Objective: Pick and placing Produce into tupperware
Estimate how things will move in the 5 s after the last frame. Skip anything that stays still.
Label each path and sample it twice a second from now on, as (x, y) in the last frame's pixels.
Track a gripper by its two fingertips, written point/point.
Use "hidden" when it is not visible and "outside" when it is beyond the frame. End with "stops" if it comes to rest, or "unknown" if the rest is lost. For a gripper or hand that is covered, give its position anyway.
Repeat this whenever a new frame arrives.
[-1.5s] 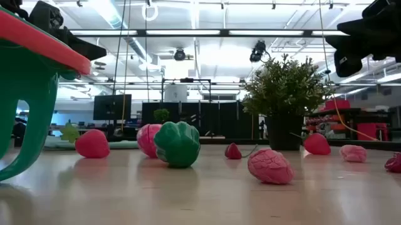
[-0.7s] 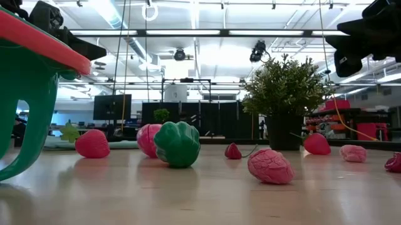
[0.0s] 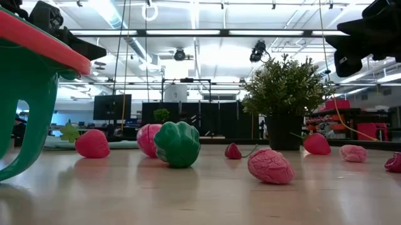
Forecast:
robot's left gripper: (106, 53)/(105, 51) (106, 53)/(105, 52) (106, 54)/(106, 53) (106, 54)/(106, 53) (106, 53)/(106, 52) (104, 31)/(104, 30) (102, 22)/(102, 18) (100, 13)/(99, 5) (99, 10)/(98, 2) outside outside
robot's right gripper: (339, 25)/(327, 36) (339, 25)/(327, 36) (339, 25)/(327, 36) (339, 25)/(327, 36) (339, 25)/(327, 36) (339, 24)/(327, 36) (335, 26)/(324, 38) (322, 28)/(316, 38) outside (271, 24)/(271, 32) (261, 79)/(267, 85)

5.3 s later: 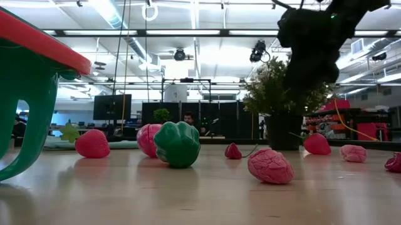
red toy strawberry with stem: (316, 144) (316, 144) (316, 144) (316, 144) (316, 144) (316, 144) (316, 144) (316, 144) (316, 144) (294, 130) (224, 90)
plant in black pot: (287, 102) (301, 100) (283, 102) (292, 103) (293, 103) (293, 103) (293, 103) (290, 104) stops
robot's right gripper: (281, 88)/(287, 97) (299, 71)/(303, 84) (278, 79)/(284, 84) (290, 83)/(296, 89) (342, 65)/(347, 82) (316, 130)/(323, 129) (295, 125)/(302, 123) (289, 132)/(296, 129) (289, 137)/(296, 133) (290, 136)/(290, 136) (208, 25)/(208, 26)

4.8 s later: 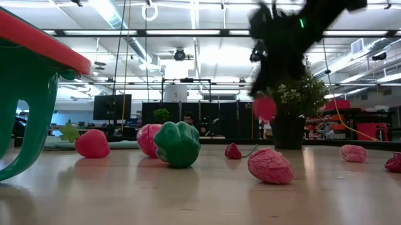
red toy strawberry with stem: (264, 108) (163, 64) (61, 21) hidden hidden hidden hidden hidden hidden hidden hidden
robot's left gripper: outside outside outside outside (118, 0)/outside (117, 1)/outside (117, 5)/(119, 1) (116, 9)/(118, 7) (115, 14)/(117, 11) (122, 43)/(112, 42) (142, 76)/(124, 82)
robot's right gripper: (246, 93)/(246, 93) outside outside outside outside outside/(33, 6) (140, 57)/(154, 66) (134, 97)/(164, 109) (136, 118)/(167, 125) (161, 84)/(185, 94) (214, 9)/(234, 29)

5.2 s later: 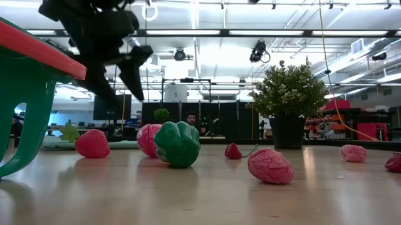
red toy strawberry with leaf: (92, 144) (92, 144) (92, 144) (89, 144) (90, 144) (95, 145) (100, 146) stops
pink toy onion: (154, 141) (154, 141) (154, 141) (153, 141) (154, 141) (154, 141) (153, 140) (154, 140) (160, 140) stops
robot's left gripper: (142, 100)/(120, 108) (143, 105)/(120, 115) (163, 116)/(138, 134) (158, 124)/(129, 145) (172, 102)/(143, 126) (175, 130)/(148, 147) (179, 125)/(153, 143) (198, 77)/(178, 100) (174, 60)/(148, 61) (172, 63)/(162, 54) (176, 103)/(170, 102)
robot's right gripper: outside/(250, 5) outside outside outside outside outside outside outside outside outside outside

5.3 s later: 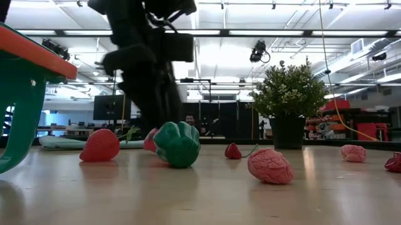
pink toy onion: (160, 140) (157, 141) (97, 93) (37, 44) hidden hidden hidden hidden hidden hidden hidden
green basket with orange rim: (24, 94) (24, 94) (19, 93) (15, 91) (9, 86) (9, 85) (13, 88) stops
robot's left gripper: (167, 125)/(160, 128) (174, 148)/(169, 156) (164, 126)/(162, 128) (100, 44)/(89, 14) outside outside (50, 8)/outside (131, 23)/outside (136, 56)/(123, 10) (144, 119)/(135, 98) (147, 128)/(143, 116)
robot's right gripper: outside outside outside outside outside outside outside (204, 15)/(227, 55) (186, 59)/(213, 91) (180, 97)/(211, 126) (174, 101)/(207, 129)

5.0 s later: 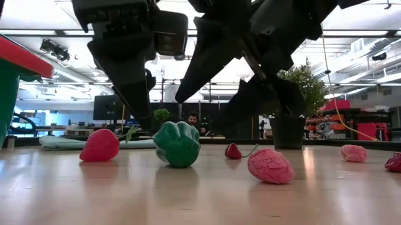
green toy bell pepper: (177, 144) (171, 144) (177, 144) (173, 132) (148, 97) hidden hidden hidden hidden hidden hidden
robot's left gripper: (147, 128)/(143, 116) (138, 93)/(133, 76) (143, 37)/(138, 8) outside outside outside outside outside (130, 42)/(129, 13) (119, 109)/(123, 94) (124, 133)/(131, 126)
robot's right gripper: (174, 101)/(207, 129) (151, 133)/(185, 157) (147, 144)/(176, 162) (139, 123)/(165, 144) (93, 16)/(116, 55) outside outside outside outside outside/(335, 27) outside/(317, 8)

